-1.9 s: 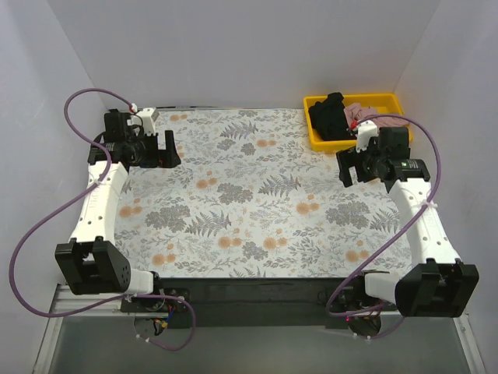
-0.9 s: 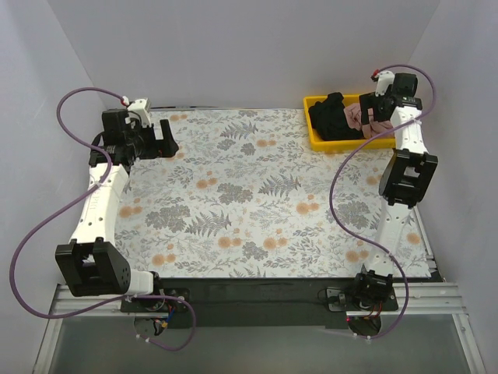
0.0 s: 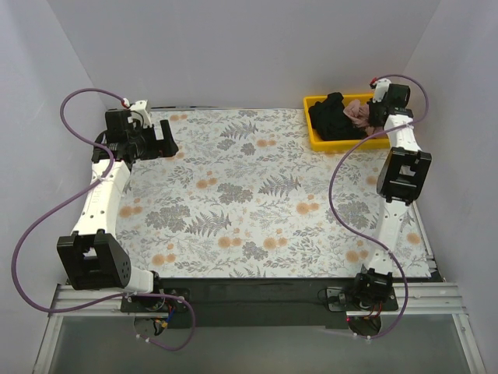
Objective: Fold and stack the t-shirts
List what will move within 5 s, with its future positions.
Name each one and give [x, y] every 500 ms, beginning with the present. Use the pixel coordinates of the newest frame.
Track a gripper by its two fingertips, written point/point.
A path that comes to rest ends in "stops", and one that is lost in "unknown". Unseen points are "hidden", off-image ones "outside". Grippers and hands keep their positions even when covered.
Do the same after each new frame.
pink t-shirt: [370, 118] [364, 71] [284, 115] [251, 183] [251, 207] [251, 207] [251, 208] [253, 215] [255, 222] [253, 221] [247, 223]
robot's left gripper: [152, 151]/[178, 148] [148, 151]/[173, 143] [142, 146]/[164, 134] [151, 154]/[173, 151] [187, 200]/[201, 204] [191, 196]/[204, 199] [192, 188]/[204, 190] [193, 190]/[194, 191] [159, 206]/[160, 206] [151, 198]/[152, 198] [154, 201]/[155, 202]
robot's right gripper: [372, 120]/[372, 120] [370, 50]/[371, 50] [294, 43]/[295, 43] [292, 168]/[309, 156] [289, 194]/[301, 183] [252, 189]/[260, 173] [252, 197]/[259, 183] [265, 190]/[265, 190] [329, 228]/[329, 228] [323, 202]/[330, 195] [290, 223]/[294, 208]

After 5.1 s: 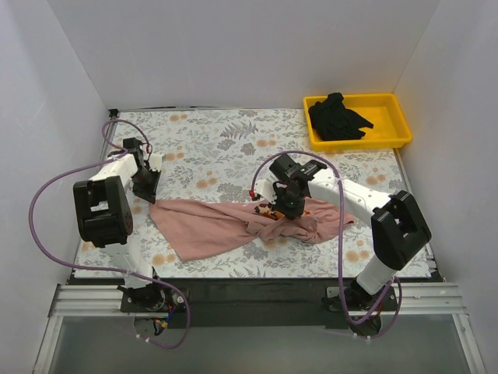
pink t-shirt: [246, 224] [250, 216] [250, 220] [249, 223] [249, 223] [249, 223] [248, 221] [243, 214] [243, 200] stops
robot's left gripper: [153, 202]/[154, 202] [143, 207]/[144, 207] [142, 215]/[143, 215] [142, 212]/[143, 212] [142, 211]/[143, 211] [142, 210]/[143, 210] [143, 209]/[144, 210] [145, 186]/[146, 186] [143, 155]/[144, 155] [150, 176]/[151, 175] [150, 177]/[151, 177]
robot's right gripper: [290, 218]/[290, 218] [340, 208]/[340, 208] [333, 233]/[337, 228] [305, 202]/[307, 199] [290, 204]/[294, 200] [281, 206]/[285, 203] [283, 203]/[283, 203] [285, 167]/[285, 167] [289, 141]/[289, 141] [290, 188]/[290, 188] [289, 191]/[291, 190]

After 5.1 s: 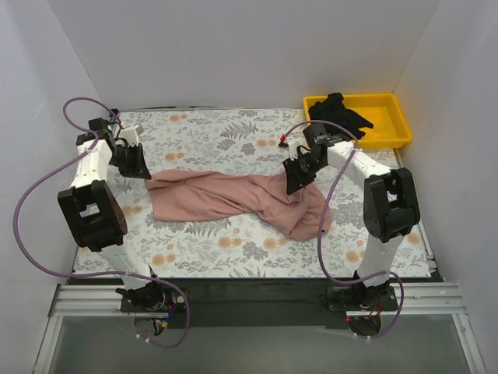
pink t-shirt: [243, 199] [243, 199] [240, 177] [237, 155] [240, 186] [229, 202] [228, 204] [228, 203] [232, 192] stops
robot's left gripper: [150, 177]/[151, 177] [150, 177]/[151, 177] [138, 151]/[139, 151] [128, 130]/[129, 130] [165, 246]/[165, 247] [162, 244]/[163, 246] [158, 227]/[160, 232] [166, 222]/[167, 223] [157, 184]/[163, 187] [156, 213]/[163, 222] [155, 214]/[161, 224]
robot's right gripper: [287, 193]/[291, 191] [286, 198]/[286, 198] [288, 138]/[288, 138] [317, 92]/[317, 92] [332, 211]/[332, 211] [331, 219]/[331, 219] [328, 218]/[328, 218] [323, 218]/[323, 218] [315, 182]/[315, 182] [313, 184]/[313, 184] [313, 186]/[313, 186]

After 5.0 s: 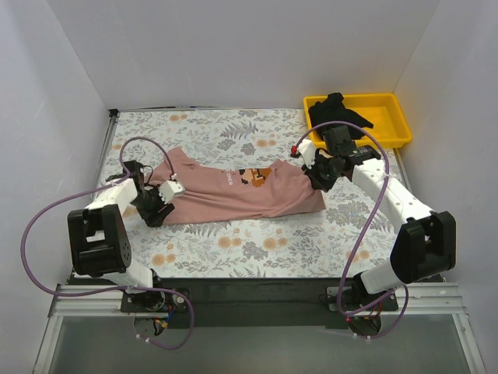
pink t-shirt: [232, 192] [236, 187] [247, 160] [251, 125] [239, 152] [228, 190] [224, 205] [223, 207] [224, 213] [225, 219] [226, 224]
robot's left gripper: [156, 215]/[161, 225] [157, 222]/[158, 223] [127, 128]/[129, 129] [80, 90]/[82, 91] [12, 65]/[16, 65] [109, 130]/[111, 130] [141, 161]/[142, 161] [142, 156]/[143, 156] [137, 156]/[138, 157] [133, 174]/[133, 174] [140, 192]/[142, 195]
robot's right gripper: [313, 186]/[313, 186] [314, 186]/[314, 186] [323, 83]/[323, 83] [403, 45]/[403, 45] [495, 15]/[495, 15] [317, 76]/[317, 76] [284, 114]/[284, 114] [285, 111]/[285, 111] [286, 128]/[286, 128] [291, 164]/[291, 164] [288, 204]/[289, 202]

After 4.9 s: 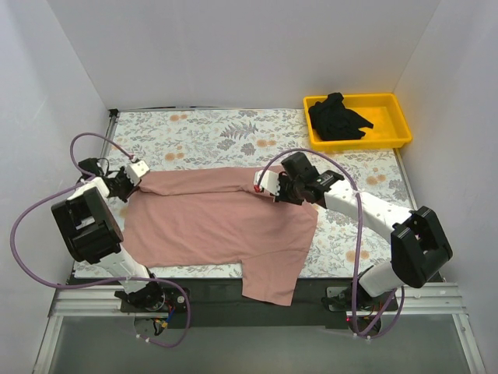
robot's left gripper: [138, 187]/[139, 188] [131, 171]/[140, 182] [231, 169]/[232, 185] [284, 198]/[281, 210] [292, 209]/[290, 216] [291, 210]/[290, 212] [293, 209]/[293, 210] [287, 221]/[287, 222] [285, 221]/[283, 226] [269, 174]/[270, 182] [268, 185]/[269, 192]
robot's right gripper: [287, 195]/[287, 195] [294, 196]/[298, 181] [305, 164]/[312, 161] [306, 166]/[312, 165] [303, 173]/[309, 171] [300, 170]/[305, 168] [303, 168]/[303, 168] [303, 168]/[303, 168] [303, 169]/[309, 167] [296, 165]/[300, 163] [288, 181]/[291, 180]

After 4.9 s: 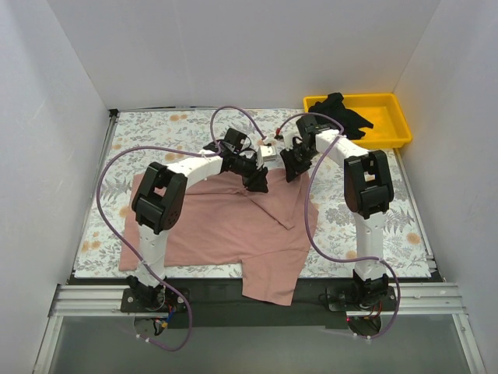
robot's left gripper: [267, 184]/[269, 191] [271, 190]/[272, 198] [273, 187]/[274, 198] [275, 191]/[275, 194] [269, 199]/[269, 200] [256, 221]/[256, 222] [245, 224]/[243, 228] [272, 193]/[272, 197] [264, 223]/[264, 226] [229, 180]/[230, 184] [142, 177]/[145, 176]

